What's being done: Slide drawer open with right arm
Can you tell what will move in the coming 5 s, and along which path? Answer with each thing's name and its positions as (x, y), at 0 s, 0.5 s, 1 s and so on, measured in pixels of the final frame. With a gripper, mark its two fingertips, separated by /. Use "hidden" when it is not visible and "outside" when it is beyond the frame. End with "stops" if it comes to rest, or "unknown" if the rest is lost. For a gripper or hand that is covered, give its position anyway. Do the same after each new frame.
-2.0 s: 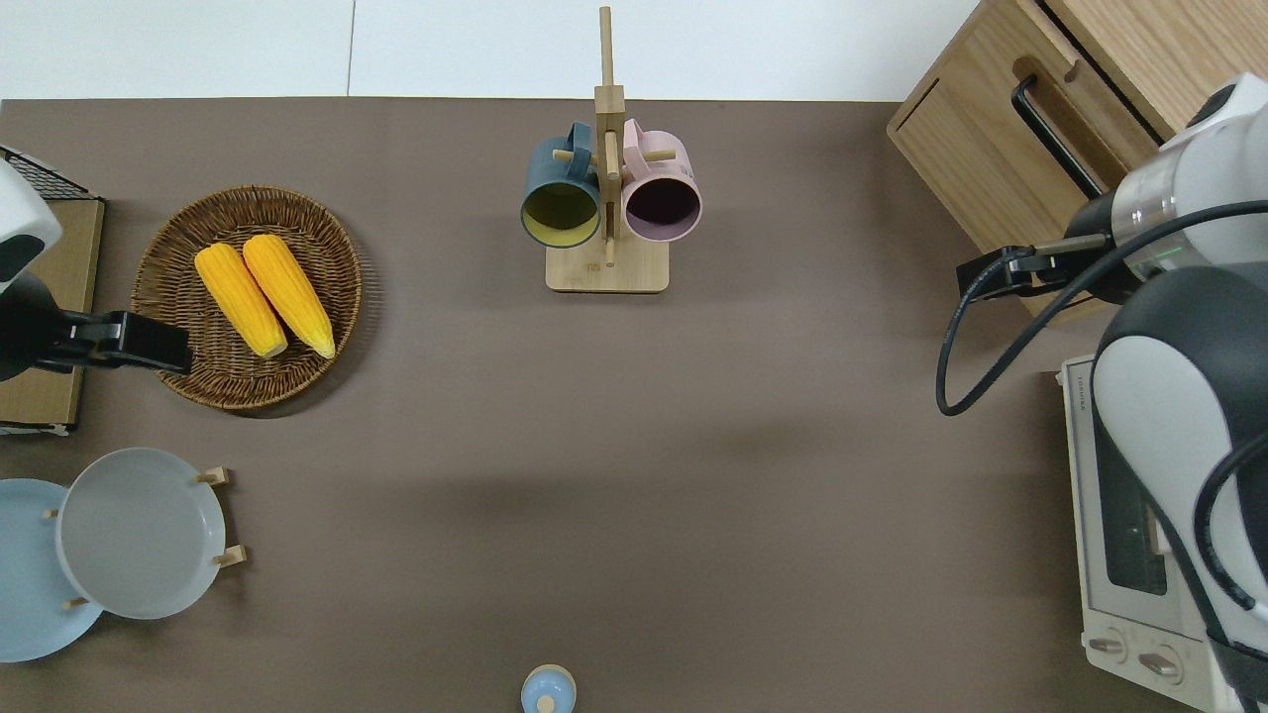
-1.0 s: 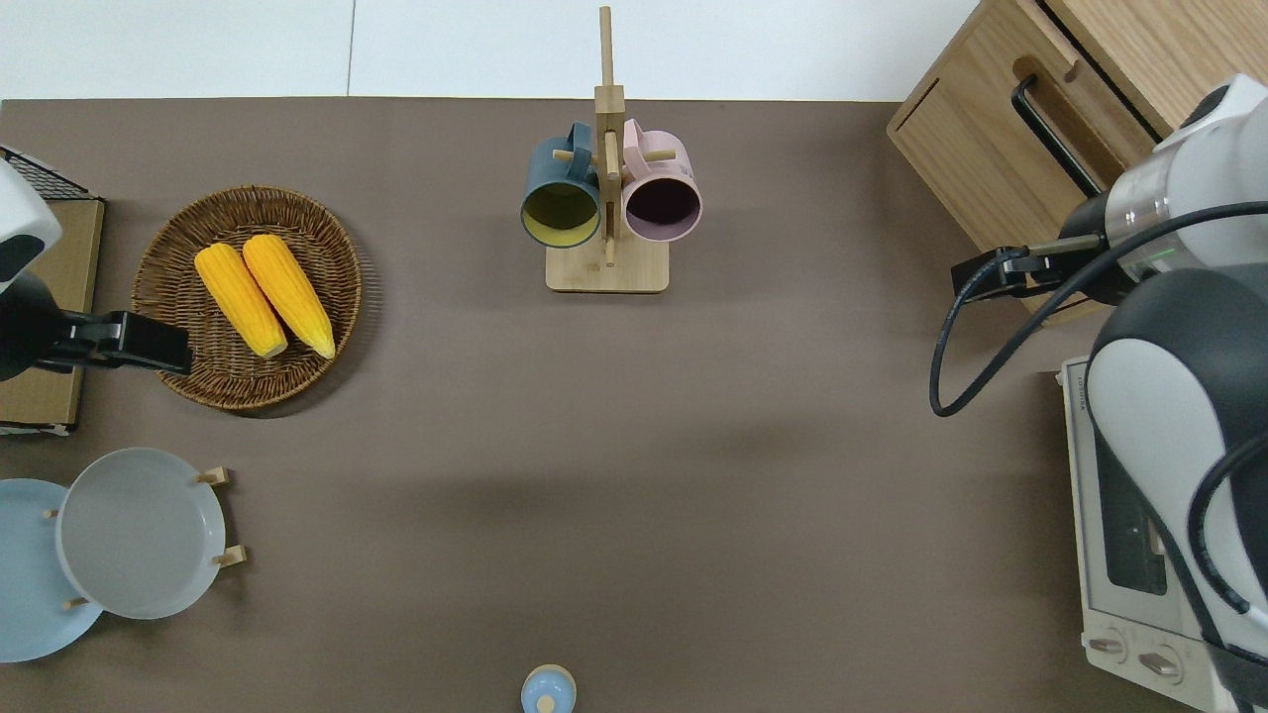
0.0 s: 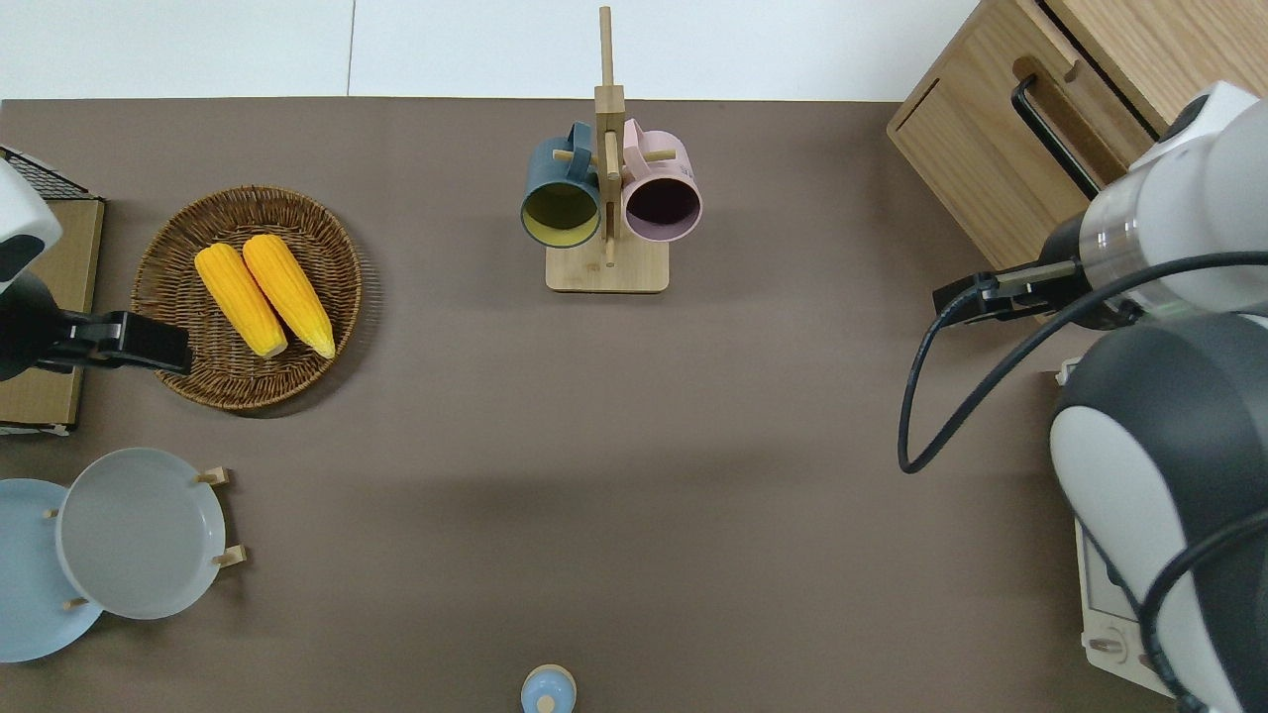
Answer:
right gripper: (935, 295)/(941, 321) (882, 313)/(886, 339) (993, 299)/(997, 326) (1040, 249)/(1047, 275) (1046, 198)/(1050, 220) (1058, 149)/(1055, 167) (1076, 124)/(1068, 140) (1098, 119)/(1086, 135) (1093, 128)/(1083, 142) (1087, 138)/(1078, 150) (1077, 148)/(1069, 160)

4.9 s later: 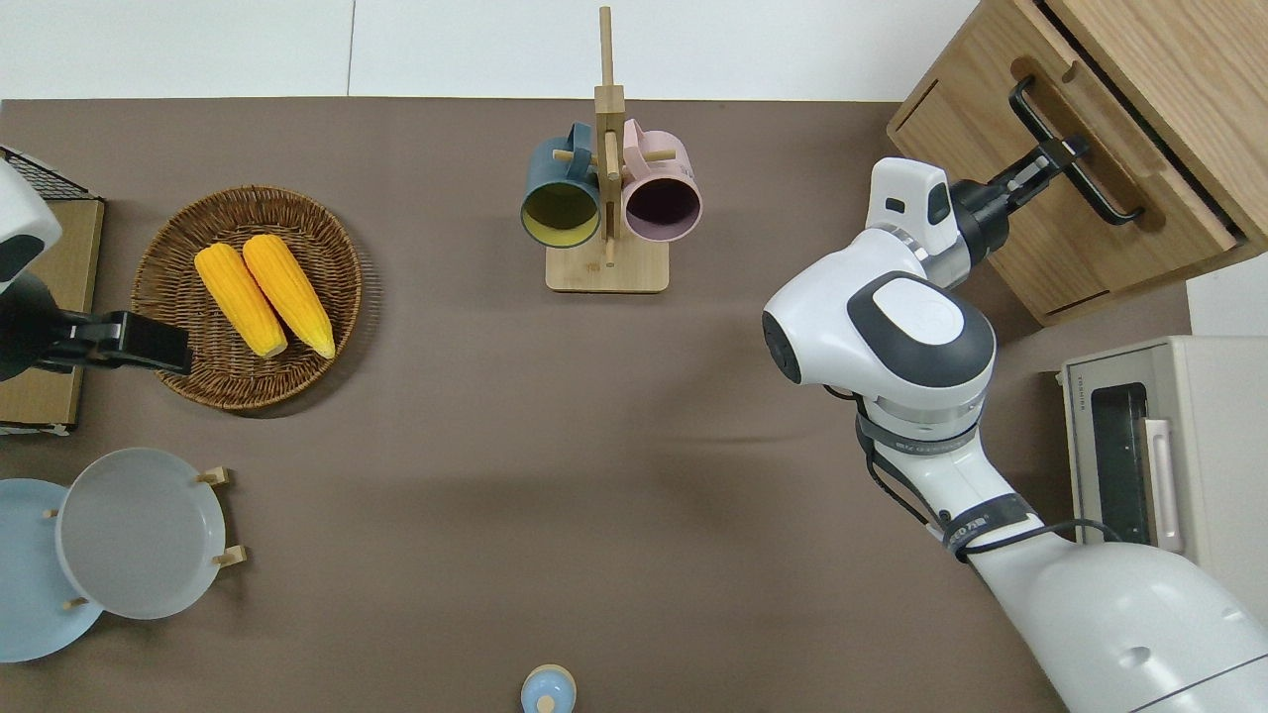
wooden drawer with black handle: (1207, 73) (1182, 89) (1137, 121) (1105, 143) (1044, 185) (1020, 202) (1006, 211) stops
small green packet: hidden (1118, 156) (1074, 186) (1042, 208) (984, 249) (961, 266) (947, 276) stops
right gripper: (1082, 145)/(1074, 156) (1058, 161)/(1051, 173) (1011, 192)/(1005, 204) (978, 215)/(972, 227) (916, 260)/(910, 271) (890, 278)/(884, 289) (874, 290)/(870, 302) (865, 288)/(866, 302) (853, 286)/(858, 300) (857, 293)/(862, 311) (866, 304)/(869, 326)

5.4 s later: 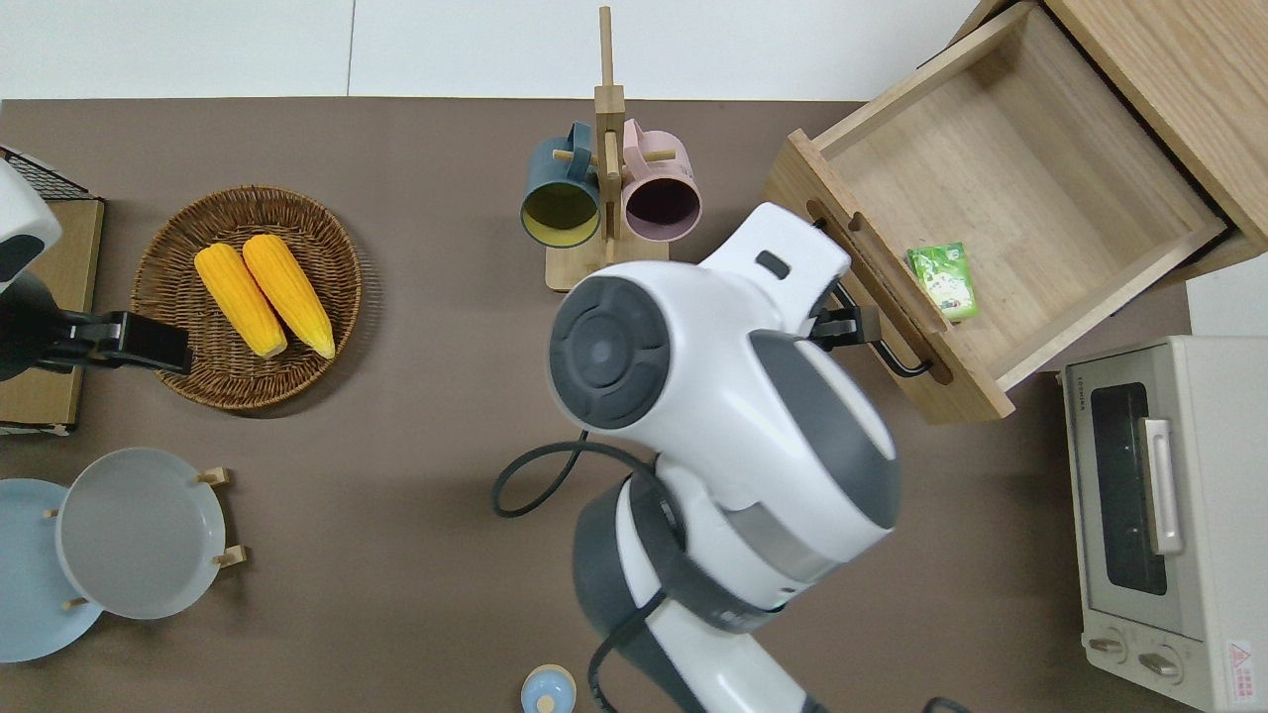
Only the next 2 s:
right gripper: (874, 313)/(876, 339) (842, 277)/(848, 303) (961, 269)/(967, 295) (989, 268)/(995, 295) (1006, 267)/(1012, 295)

